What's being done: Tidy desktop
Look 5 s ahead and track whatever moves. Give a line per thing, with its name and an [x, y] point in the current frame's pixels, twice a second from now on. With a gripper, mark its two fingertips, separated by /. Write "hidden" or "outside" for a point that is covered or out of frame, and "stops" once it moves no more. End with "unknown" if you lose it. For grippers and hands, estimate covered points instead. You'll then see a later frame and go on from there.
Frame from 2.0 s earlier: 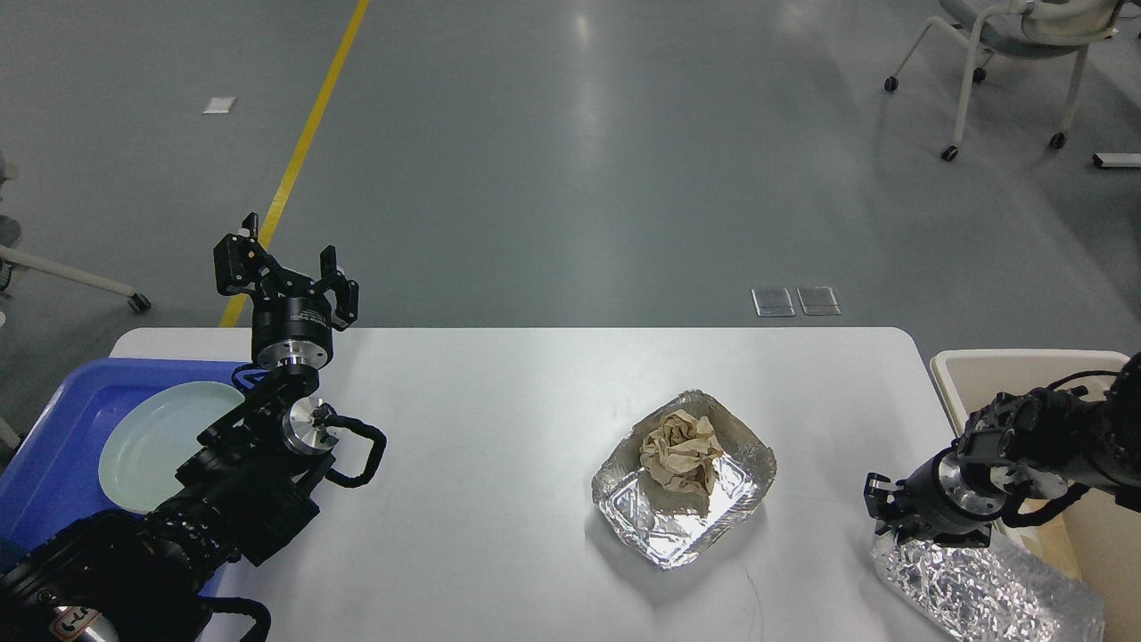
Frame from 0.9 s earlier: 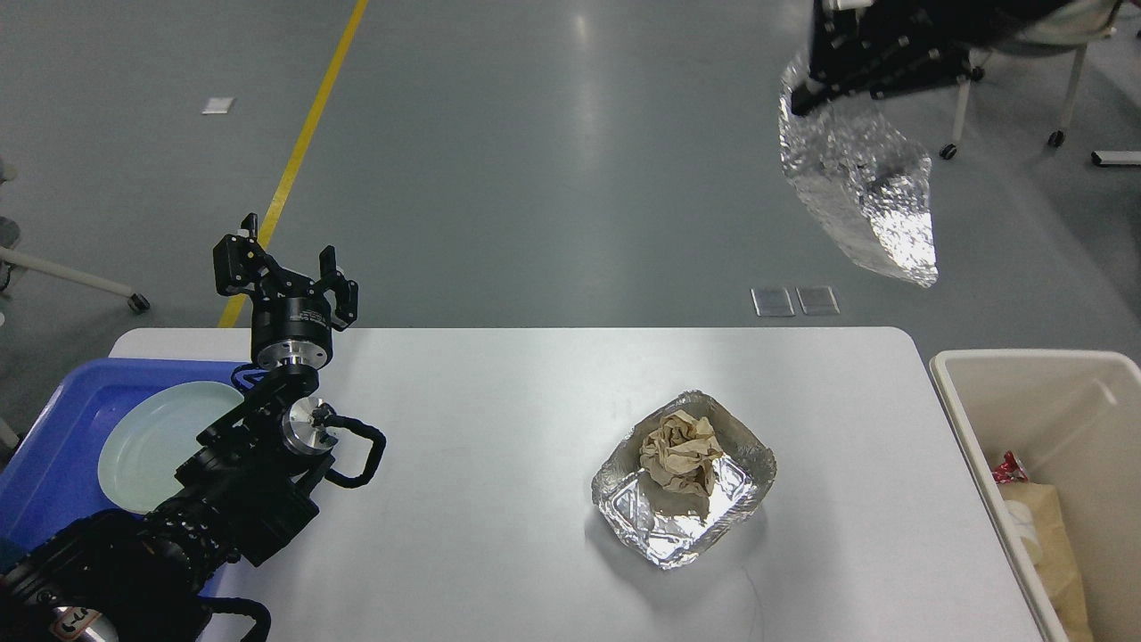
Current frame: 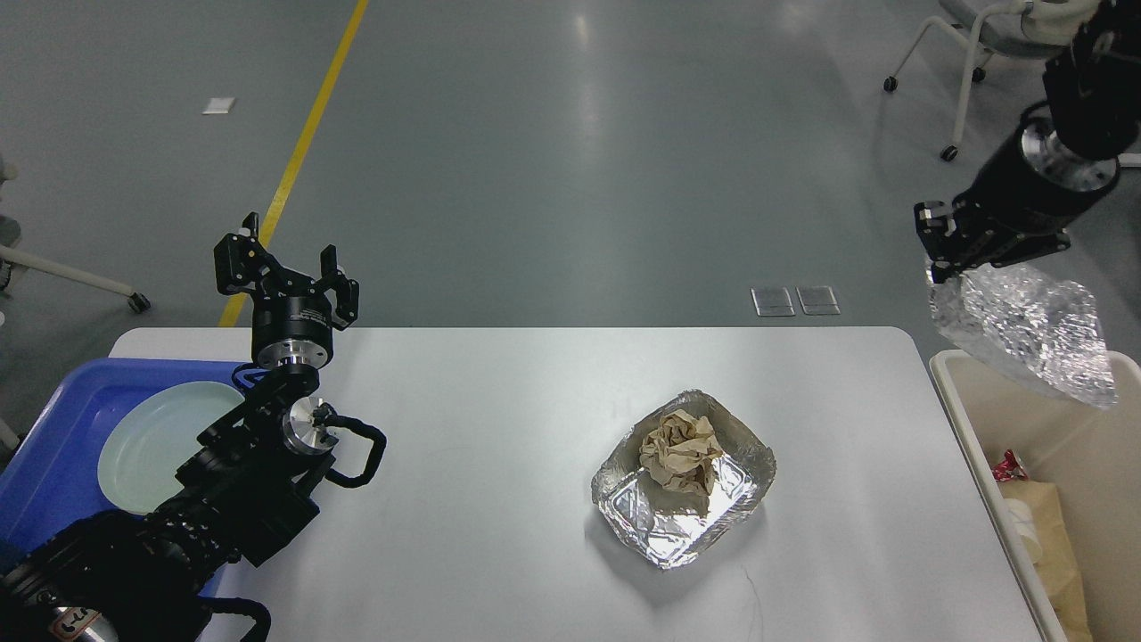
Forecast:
crinkled foil sheet: [1029, 332] [1032, 454] hidden hidden hidden hidden hidden hidden hidden hidden hidden
aluminium foil tray: [685, 480] [685, 480] [685, 480] [685, 480] [685, 480] [685, 480] [685, 480] [685, 480] [687, 477] [692, 464] [682, 411]
crumpled brown paper: [681, 451] [681, 451] [681, 451] [681, 451] [681, 451] [681, 451] [681, 451] [681, 451] [683, 449] [687, 439] [687, 389]
robot's right gripper: [935, 282]/[935, 282] [999, 359]/[1087, 364] [897, 317]/[975, 333] [725, 282]/[810, 297] [677, 319]/[764, 325] [727, 374]/[800, 384] [731, 423]/[798, 413] [733, 445]/[790, 425] [765, 448]/[772, 445] [761, 443]/[761, 443] [769, 424]/[769, 424]

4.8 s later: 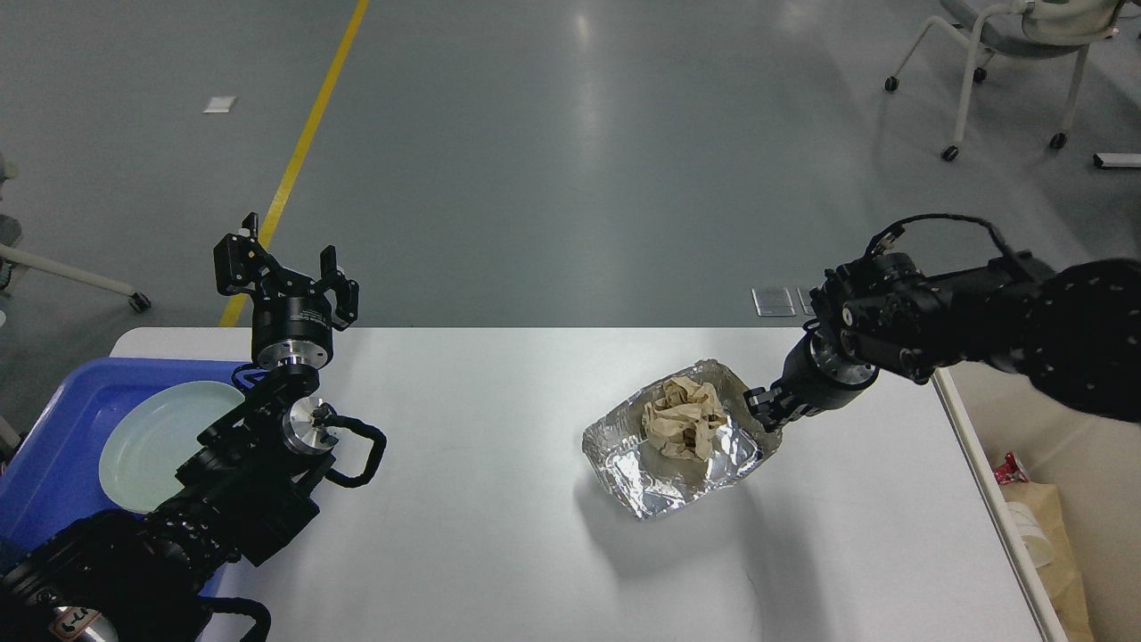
aluminium foil tray: [681, 439] [683, 356] [660, 230] [659, 112] [854, 222] [1023, 357] [1075, 549] [1081, 570] [1082, 574] hidden hidden
crumpled brown paper: [683, 417] [695, 331] [690, 218] [705, 114] [886, 226] [1036, 361] [1066, 558] [1063, 588] [1063, 598] hidden hidden
robot's right gripper: [764, 432]/[764, 432] [788, 388]/[788, 388] [722, 171]/[722, 171] [772, 141]/[772, 141] [980, 247]/[980, 247] [1117, 365]/[1117, 365] outside [990, 310]/[1073, 326] [669, 93]/[728, 130] outside/[700, 26] outside/[664, 73]

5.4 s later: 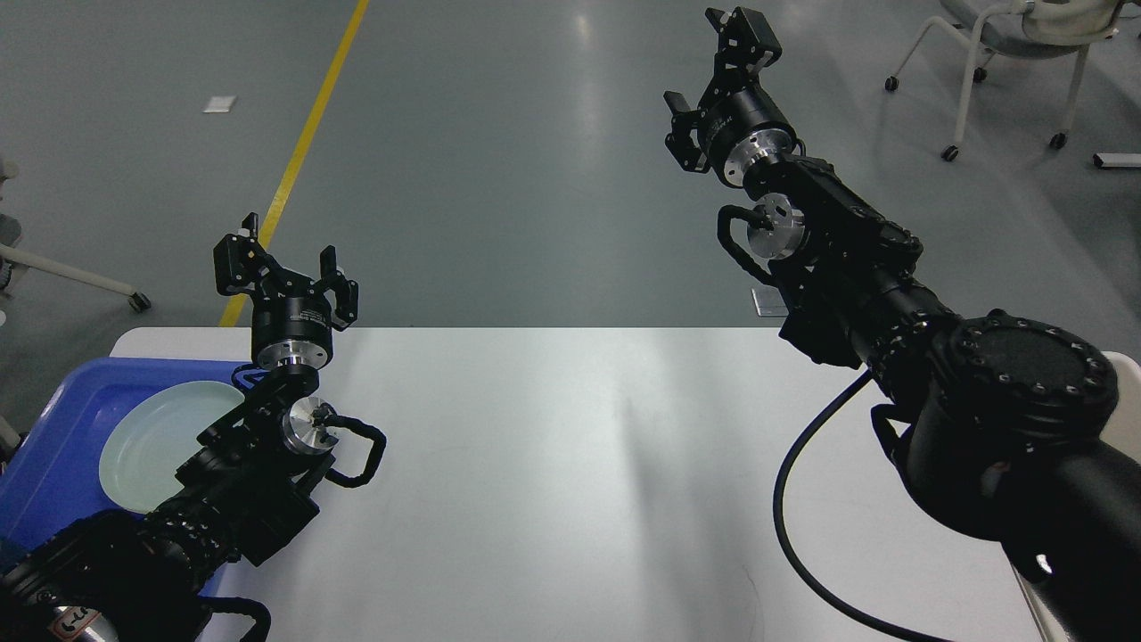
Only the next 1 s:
robot's right gripper: [704, 11]/[667, 87] [726, 42]/[689, 113] [762, 148]/[718, 206]

